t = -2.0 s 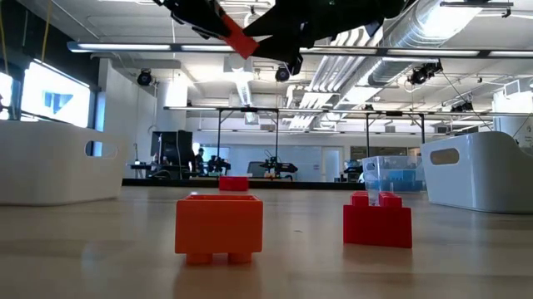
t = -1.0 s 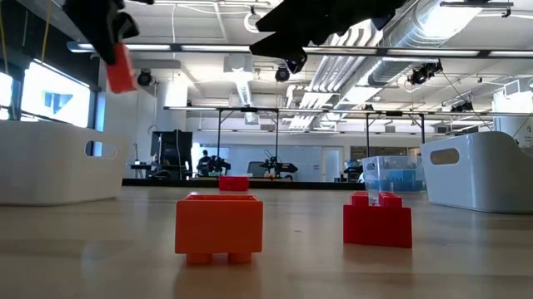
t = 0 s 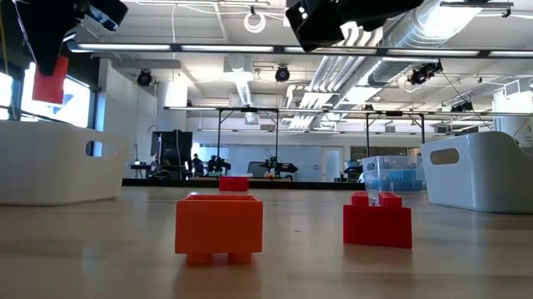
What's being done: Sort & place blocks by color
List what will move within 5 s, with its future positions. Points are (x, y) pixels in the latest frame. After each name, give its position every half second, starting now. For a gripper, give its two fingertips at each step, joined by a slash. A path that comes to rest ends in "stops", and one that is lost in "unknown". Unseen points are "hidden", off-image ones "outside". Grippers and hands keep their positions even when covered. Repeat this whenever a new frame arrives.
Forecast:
orange block: (50, 79) (34, 107) (88, 149) stops
red block: (377, 221) (377, 221) (377, 221) (373, 220) (355, 218) (351, 201) (347, 130) (376, 87) (434, 94) (479, 104) (491, 127)
robot's left gripper: (47, 79)/(49, 79) (36, 92)/(37, 94) (30, 91)/(32, 94) (25, 91)/(25, 92) (32, 93)/(32, 94) (54, 98)/(54, 99) (79, 102)/(79, 100) (80, 100)/(77, 95) (68, 97)/(60, 91) (42, 91)/(26, 79) (12, 85)/outside
robot's right gripper: (339, 17)/(305, 37) (398, 21)/(342, 36) (433, 79)/(362, 85) (414, 171)/(349, 163) (403, 234)/(344, 219) (396, 222)/(365, 218) (364, 141)/(349, 140) (379, 90)/(374, 88) (438, 99)/(439, 97) (485, 104)/(485, 104) (506, 133)/(502, 130)

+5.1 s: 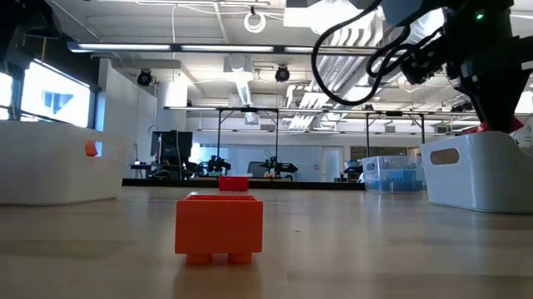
robot's left gripper: (6, 84)/outside outside outside outside outside outside outside outside outside outside outside
robot's right gripper: (502, 136)/(497, 133) (488, 136)/(480, 127) (492, 135)/(483, 125) (492, 135)/(483, 125) (491, 136)/(478, 127) (488, 137)/(475, 129) (475, 140)/(462, 132) (475, 140)/(462, 132) (476, 140)/(462, 132) (482, 140)/(468, 133) (489, 140)/(474, 133)

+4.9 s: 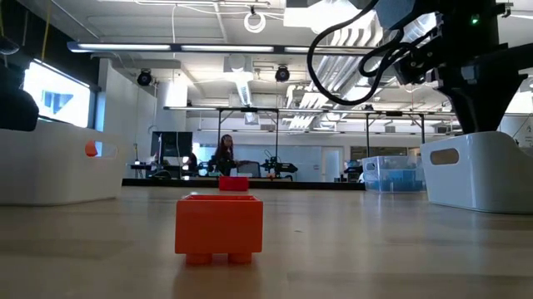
blue block: hidden hidden (53, 169) (121, 138) (213, 78) (266, 41) (279, 38) (291, 36) (303, 45) (323, 78) (346, 103)
white plastic bin: (485, 173) (475, 172) (465, 172) stops
robot's left gripper: outside outside outside (129, 167)/(136, 165) (210, 103)/(215, 92) (268, 71)/(271, 54) (280, 60)/(281, 43) (298, 49)/(298, 33) (298, 64)/(299, 48) (279, 93)/(288, 84) (268, 103)/(276, 96)
robot's right gripper: (487, 140)/(473, 133) (484, 141)/(468, 136) (427, 141)/(410, 143) (437, 138)/(420, 142) (420, 68)/(390, 78) (362, 11)/(328, 14) outside (300, 16)/(285, 18) (297, 44)/(291, 43) (313, 85)/(310, 83) (340, 108)/(340, 105)

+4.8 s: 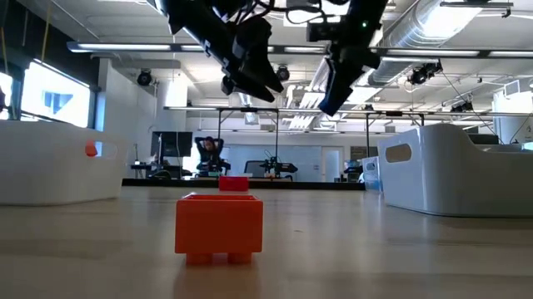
blue block: (336, 98) (362, 111) hidden hidden hidden hidden hidden hidden hidden hidden hidden
robot's left gripper: (272, 99)/(280, 92) (267, 103)/(275, 97) (255, 105)/(263, 106) (246, 93)/(254, 99) (240, 102)/(247, 106) (239, 103)/(245, 107) (233, 94)/(239, 98) (238, 110)/(240, 114) (237, 147)/(237, 151) (234, 171)/(233, 175) (229, 182)/(229, 184)
robot's right gripper: (329, 101)/(328, 100) (355, 116)/(357, 114) (370, 131)/(374, 130) (378, 154)/(382, 154) (373, 160)/(380, 159) (366, 146)/(375, 145) (360, 140)/(370, 141) (356, 140)/(365, 140) (350, 139)/(359, 139) stops

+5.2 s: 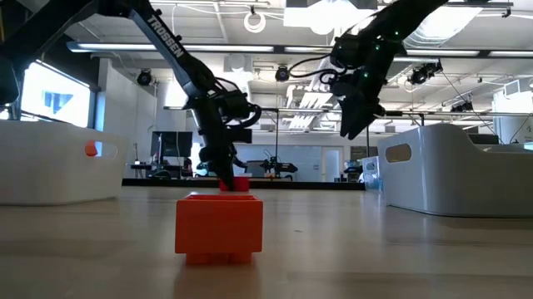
red block: (234, 184) (250, 182) (276, 153) (297, 132) (308, 125) (316, 119) (316, 120) (310, 89) (312, 92) (328, 99) (363, 113)
robot's left gripper: (231, 182)/(231, 183) (248, 183)/(247, 184) (273, 162)/(272, 162) (295, 139)/(295, 139) (309, 131)/(309, 132) (313, 128)/(314, 128) (315, 126)/(315, 127) (310, 105)/(311, 106) (308, 104)/(309, 105) (313, 102)/(314, 103) (302, 102)/(308, 105)
robot's right gripper: (343, 137)/(350, 139) (325, 124)/(328, 130) (322, 114)/(318, 121) (310, 108)/(306, 113) (317, 110)/(314, 115) (322, 106)/(319, 113) (328, 111)/(326, 116) (331, 107)/(328, 108) (318, 92)/(316, 94) (320, 93)/(320, 94) (361, 109)/(361, 109)

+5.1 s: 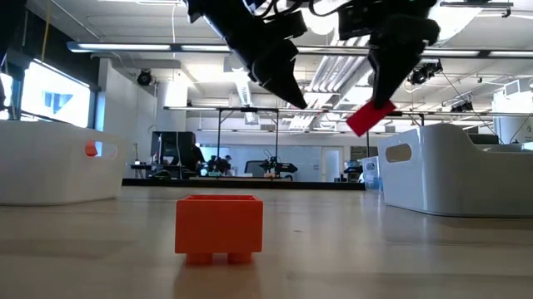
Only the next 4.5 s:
red block: (371, 116) (439, 123) (486, 137) hidden hidden hidden hidden hidden hidden hidden
white plastic bin: (461, 172) (461, 172) (461, 172) (461, 172) (461, 172) (462, 172) (486, 172) (506, 171) stops
robot's left gripper: (299, 104)/(304, 107) (296, 107)/(301, 110) (292, 109)/(296, 113) (264, 83)/(266, 84) (235, 38)/(237, 36) (230, 29)/(231, 26) (228, 33)/(229, 31) (226, 35)/(228, 32) (227, 27)/(228, 15) outside
robot's right gripper: (373, 109)/(373, 109) (430, 104)/(428, 104) (475, 132)/(469, 131) (409, 105)/(403, 107) (348, 109)/(342, 114) (375, 160)/(366, 158) (414, 164)/(404, 160) (463, 160)/(446, 156) (440, 137)/(424, 133) (391, 98)/(386, 98)

